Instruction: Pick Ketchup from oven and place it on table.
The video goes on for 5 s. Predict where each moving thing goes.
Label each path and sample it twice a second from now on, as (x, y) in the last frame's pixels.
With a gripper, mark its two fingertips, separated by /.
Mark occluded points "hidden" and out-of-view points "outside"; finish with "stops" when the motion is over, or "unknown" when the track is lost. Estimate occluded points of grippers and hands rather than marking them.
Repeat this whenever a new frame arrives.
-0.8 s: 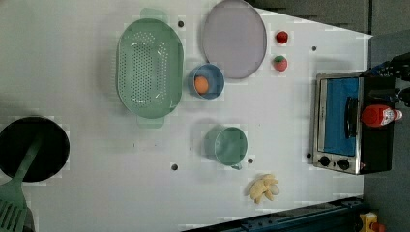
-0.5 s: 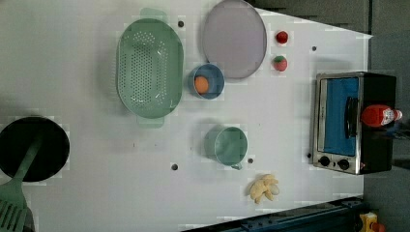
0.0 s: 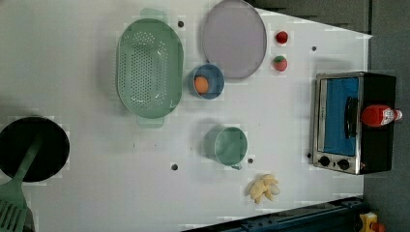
red ketchup bottle: (380, 116) (380, 116) (380, 116) (380, 116) (380, 113) (382, 110) (396, 110) hidden (369, 97) (342, 105) (310, 114)
black robot gripper: outside outside outside (399, 102)/(398, 130) (389, 98)/(389, 125) (387, 99)/(386, 122) outside outside (359, 78)/(381, 106) (332, 89)/(352, 114) (301, 102)/(317, 123)

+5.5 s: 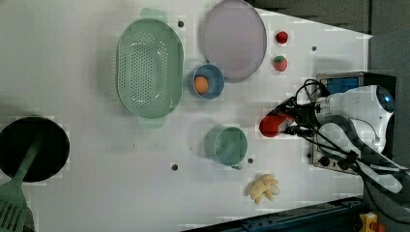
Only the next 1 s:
black robot gripper: (268, 115)/(281, 132) (296, 96)/(305, 118) (325, 76)/(329, 103)

